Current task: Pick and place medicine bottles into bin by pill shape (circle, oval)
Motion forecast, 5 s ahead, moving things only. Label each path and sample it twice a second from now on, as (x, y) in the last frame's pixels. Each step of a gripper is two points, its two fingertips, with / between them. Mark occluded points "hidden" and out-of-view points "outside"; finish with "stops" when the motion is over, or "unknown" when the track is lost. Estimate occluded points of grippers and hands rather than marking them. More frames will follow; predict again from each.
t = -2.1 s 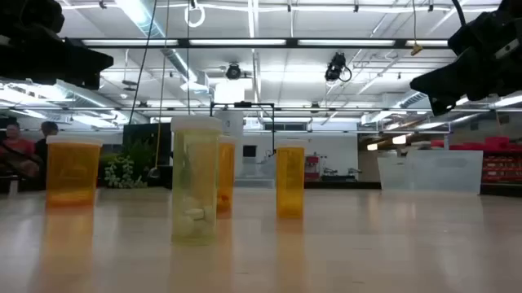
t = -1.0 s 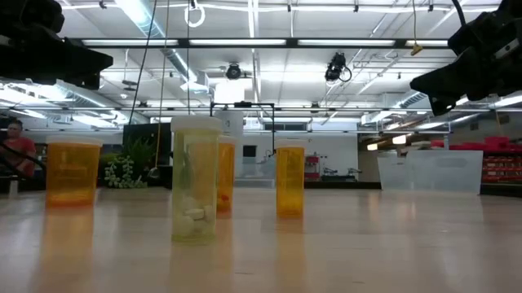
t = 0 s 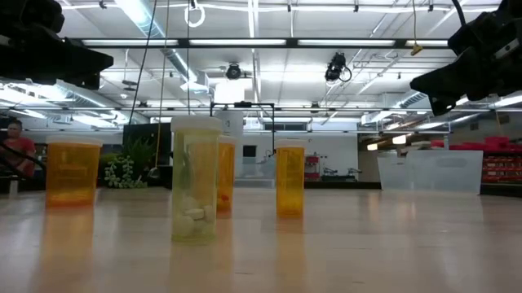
robot's right gripper: (412, 85)/(409, 88) (412, 85)/(409, 87) (412, 85)/(409, 88) (412, 85)/(409, 88) (412, 85)/(409, 88) (410, 79)/(408, 82) (408, 51)/(405, 54) (408, 44)/(405, 48) (396, 40)/(394, 44) (355, 71)/(354, 74) (324, 58)/(323, 62)

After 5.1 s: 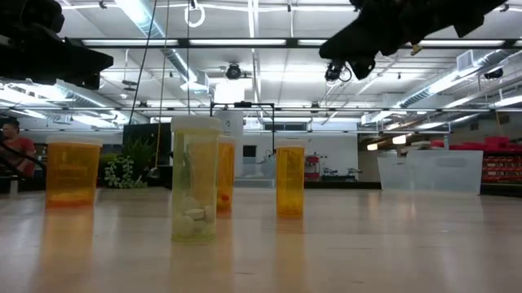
robot's right gripper: (319, 52)/(318, 56) (305, 35)/(302, 44) (298, 22)/(296, 31) (271, 35)/(270, 44) (240, 82)/(240, 88) (261, 97)/(261, 105) (262, 100)/(259, 106) (277, 133)/(268, 135) (291, 151)/(278, 152) (290, 153)/(280, 154) (296, 177)/(286, 175)

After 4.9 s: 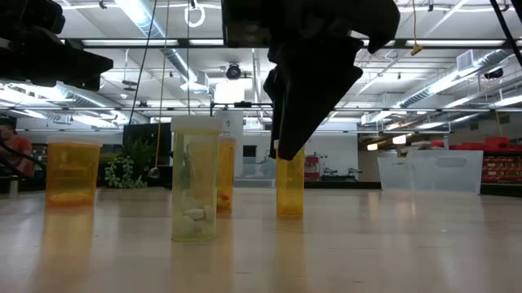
slim orange pill bottle: (290, 178) (290, 178) (289, 178) (292, 172) (307, 139) (316, 97) (334, 102) (357, 109) (383, 109) (396, 130) (401, 152)
robot's right gripper: (288, 162)/(279, 162) (295, 188)/(286, 186) (287, 187)/(282, 185) (286, 187)/(284, 186) (305, 141)/(302, 142) (313, 101)/(311, 103) (333, 111)/(332, 110) (360, 107)/(362, 106) (380, 113)/(385, 112) (392, 134)/(399, 133) (399, 154)/(406, 153)

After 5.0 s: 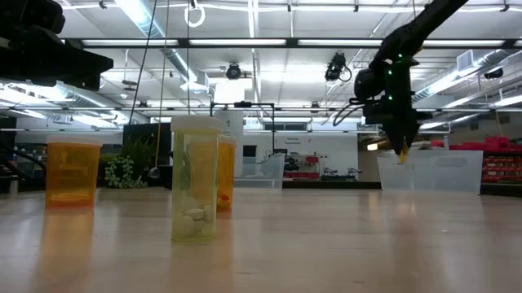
robot's right gripper: (399, 154)/(406, 153) (397, 167)/(404, 166) (398, 177)/(406, 176) (397, 177)/(406, 176) (397, 173)/(409, 172) (390, 164)/(402, 162) (376, 141)/(386, 138) (349, 126)/(358, 125) (316, 114)/(322, 118) (259, 85)/(263, 94) (202, 54)/(203, 75)

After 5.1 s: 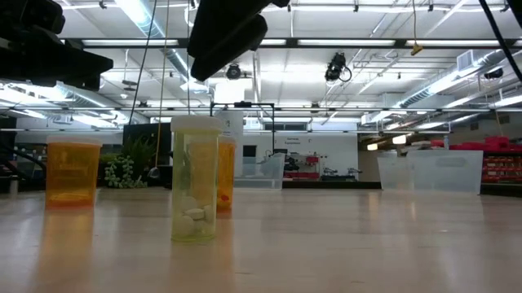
pale yellow pill bottle: (195, 178) (195, 178) (195, 178) (195, 178) (195, 178) (203, 177) (242, 169) (281, 157) (317, 133) (356, 117) (377, 115)
robot's right gripper: (199, 57)/(199, 79) (168, 23)/(171, 55) (165, 97)/(159, 111) (180, 104)/(166, 121) (206, 144)/(186, 151) (197, 145)/(183, 151) (226, 122)/(216, 129) (288, 150)/(277, 149) (313, 115)/(306, 113) (354, 107)/(355, 107) (368, 107)/(375, 106)

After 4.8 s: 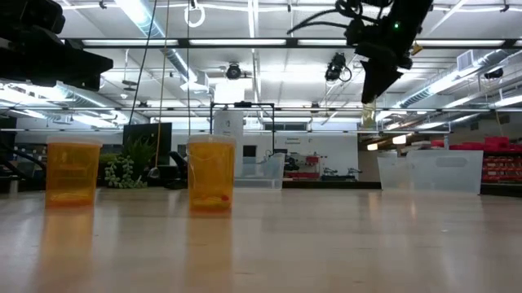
pale yellow pill bottle: (369, 112) (390, 120) (410, 155) (413, 167) hidden hidden hidden hidden hidden hidden hidden
robot's right gripper: (364, 104)/(369, 103) (383, 115)/(390, 112) (409, 152)/(417, 148) (408, 163)/(416, 160) (404, 165)/(413, 163) (403, 165)/(413, 163) (394, 154)/(403, 153) (371, 142)/(380, 143) (338, 142)/(345, 145) (291, 129)/(297, 134) (228, 114)/(235, 118)

